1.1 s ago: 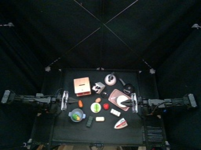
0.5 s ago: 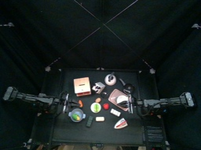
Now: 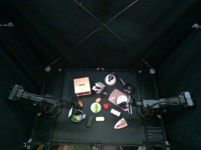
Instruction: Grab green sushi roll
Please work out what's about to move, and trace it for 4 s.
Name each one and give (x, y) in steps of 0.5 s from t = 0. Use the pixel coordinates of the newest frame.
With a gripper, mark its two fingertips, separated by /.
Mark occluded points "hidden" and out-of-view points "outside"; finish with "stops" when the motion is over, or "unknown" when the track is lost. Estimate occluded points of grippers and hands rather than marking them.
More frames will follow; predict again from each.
robot's left gripper: (84, 109)/(83, 114) (86, 107)/(85, 113) (85, 104)/(87, 110) (85, 113)/(88, 119) (86, 119)/(90, 125) (88, 120)/(92, 126) stops

